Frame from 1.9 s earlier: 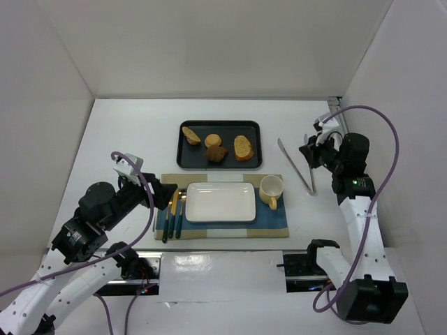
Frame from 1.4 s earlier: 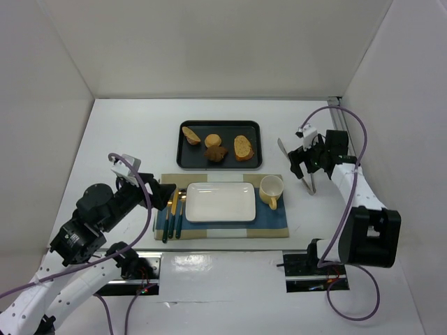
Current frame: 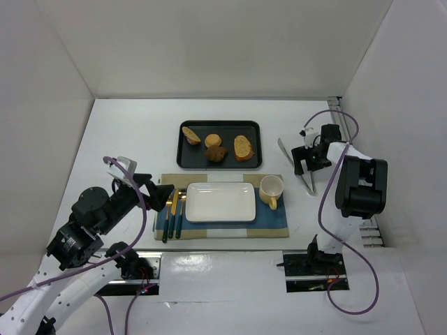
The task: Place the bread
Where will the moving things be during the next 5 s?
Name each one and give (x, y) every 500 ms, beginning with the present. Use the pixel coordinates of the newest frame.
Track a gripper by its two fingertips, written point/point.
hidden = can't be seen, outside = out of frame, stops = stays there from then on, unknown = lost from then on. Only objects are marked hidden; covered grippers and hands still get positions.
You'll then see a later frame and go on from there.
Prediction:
metal tongs: (302, 166) (302, 166) (300, 165) (300, 153) (297, 133) (268, 126) (244, 138) (238, 148) (234, 157) stops
dark brown croissant: (216, 154) (216, 154) (216, 154) (216, 154) (216, 154) (216, 154) (216, 154) (216, 153) (212, 152) (206, 156) (205, 157)
robot's right gripper: (296, 173)/(314, 168) (295, 173)/(313, 166) (296, 171)/(308, 166) (301, 168)/(302, 168) (298, 135)/(301, 133) (265, 137)/(266, 135) (248, 148)/(253, 139) (236, 158)/(243, 148) (234, 166)/(240, 156) (233, 167)/(235, 162) (234, 160)/(238, 153)

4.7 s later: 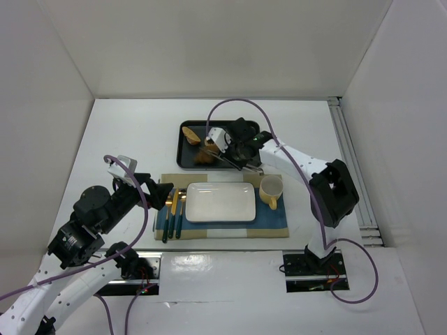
metal tongs: (233, 159) (236, 158) (239, 158) (237, 158) (234, 158) (232, 157) (231, 158) (228, 157) (239, 169) (243, 199) (243, 204)
dark brown croissant: (205, 157) (206, 157) (206, 157) (206, 157) (206, 156) (207, 155) (206, 155) (205, 155) (207, 164) (214, 199) (216, 208)
robot's right gripper: (233, 166)/(236, 161) (236, 161)/(241, 151) (237, 164)/(243, 152) (236, 166)/(241, 153) (233, 167)/(239, 154) (233, 165)/(238, 151) (231, 166)/(237, 152) (229, 166)/(233, 155) (240, 172)/(244, 160) (248, 211)/(250, 199) (248, 213)/(251, 195)

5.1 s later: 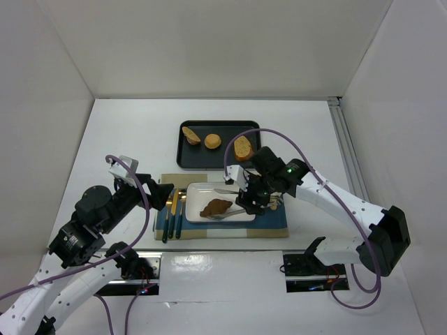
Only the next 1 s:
metal tongs: (243, 204) (251, 170) (307, 142)
robot's right gripper: (248, 213)/(250, 195) (253, 180)/(260, 162) (307, 148)/(323, 144)

